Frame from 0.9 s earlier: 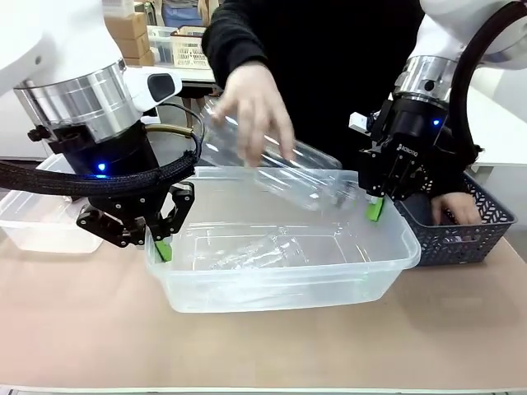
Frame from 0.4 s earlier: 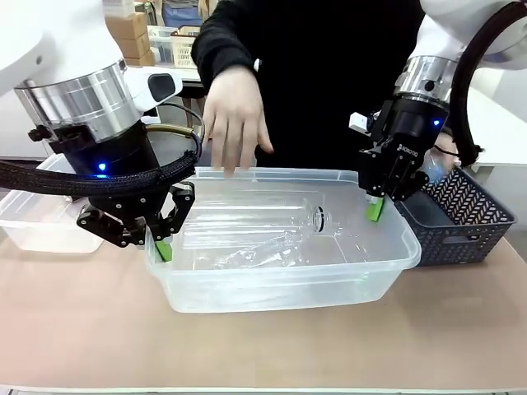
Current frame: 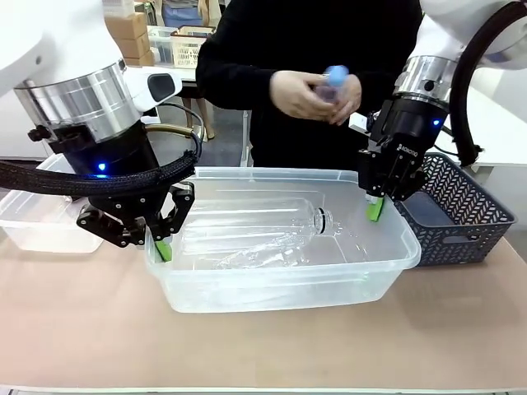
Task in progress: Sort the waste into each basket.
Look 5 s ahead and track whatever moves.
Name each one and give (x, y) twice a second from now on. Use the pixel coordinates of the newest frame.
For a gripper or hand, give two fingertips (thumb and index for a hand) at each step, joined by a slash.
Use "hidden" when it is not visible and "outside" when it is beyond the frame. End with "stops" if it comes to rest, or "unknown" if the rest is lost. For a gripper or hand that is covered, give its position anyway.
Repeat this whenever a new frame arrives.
clear plastic bin: (282, 239) (282, 239) (282, 239) (282, 238) (282, 221) (283, 162) (284, 163) (285, 163) (284, 165) (282, 169) (278, 174)
large clear plastic bottle: (253, 224) (251, 225) (251, 227) (251, 227) (253, 210) (259, 153) (260, 154) (262, 154) (262, 156) (261, 161) (259, 168)
crumpled clear plastic bottle: (260, 260) (260, 260) (262, 261) (263, 259) (264, 240) (270, 174) (270, 174) (271, 173) (270, 176) (270, 180) (270, 186)
small bottle with blue cap and pink label: (331, 91) (324, 220) (344, 235) (351, 238) (347, 221) (339, 168) (338, 169) (340, 167) (339, 169) (336, 173) (331, 180)
hand on the left: (326, 79)/(333, 108) (333, 188)/(307, 207) (254, 158)/(256, 170) (210, 138)/(232, 159) (196, 124)/(226, 159) (202, 109)/(218, 142) (208, 112)/(221, 146) (212, 111)/(223, 145) (214, 115)/(224, 148) (217, 121)/(225, 152) (219, 129)/(226, 158)
hand on the right: (343, 83)/(332, 121) (344, 110)/(343, 128) (336, 107)/(332, 122) (333, 114)/(326, 140) (334, 122)/(323, 161) (331, 110)/(322, 140) (328, 115)/(323, 143) (329, 114)/(324, 142) (329, 116)/(323, 144) (328, 120)/(322, 149) (327, 127)/(319, 155)
robot's left gripper: (167, 257)/(164, 257) (167, 257)/(164, 257) (167, 257)/(164, 257) (167, 257)/(164, 257) (170, 244)/(168, 245) (196, 174)/(194, 175) (199, 173)/(197, 173) (199, 172)/(197, 172) (208, 168)/(188, 173) (206, 156)/(180, 163) (196, 129)/(147, 141)
robot's right gripper: (372, 221)/(370, 221) (372, 221)/(370, 221) (372, 221)/(370, 221) (372, 221)/(370, 221) (367, 206)/(364, 206) (357, 148)/(355, 148) (356, 154)/(354, 153) (356, 151)/(354, 151) (363, 152)/(348, 148) (363, 141)/(342, 134) (385, 146)/(346, 137)

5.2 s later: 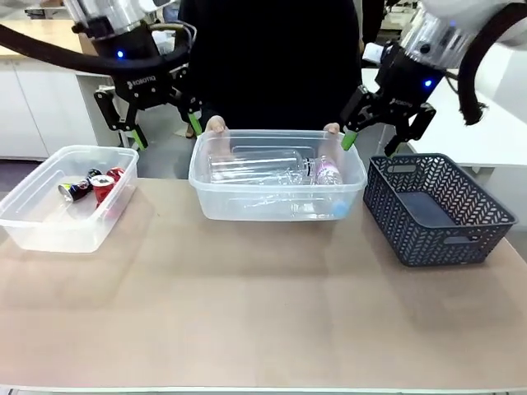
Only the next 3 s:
clear plastic bin: (278, 174) (277, 177) (269, 165) (261, 152) (243, 151) (183, 193) (167, 202)
large clear plastic bottle: (259, 169) (258, 171) (255, 160) (252, 148) (241, 146) (198, 184) (185, 192)
crumpled clear plastic bottle: (270, 187) (269, 190) (260, 176) (251, 162) (232, 159) (171, 199) (155, 207)
small bottle with blue cap and pink label: (330, 181) (329, 184) (314, 176) (298, 168) (271, 173) (198, 229) (177, 242)
hand on the left: (219, 129)/(226, 159) (217, 132)/(226, 161) (212, 124)/(216, 153) (207, 117)/(207, 144) (200, 117)/(199, 142) (186, 146)/(196, 164) (188, 153)/(201, 172)
hand on the right: (327, 128)/(319, 156) (326, 130)/(318, 158) (324, 127)/(316, 159) (321, 124)/(314, 160) (305, 131)/(299, 167) (232, 177)/(232, 199) (265, 162)/(261, 175)
robot's left gripper: (196, 133)/(147, 146) (197, 130)/(148, 143) (197, 131)/(148, 144) (189, 153)/(134, 163) (165, 235)/(102, 239) (101, 184)/(54, 219) outside
robot's right gripper: (385, 155)/(344, 146) (385, 151)/(345, 142) (386, 151)/(345, 142) (413, 190)/(368, 187) (465, 252)/(414, 257) (499, 213)/(487, 180) outside

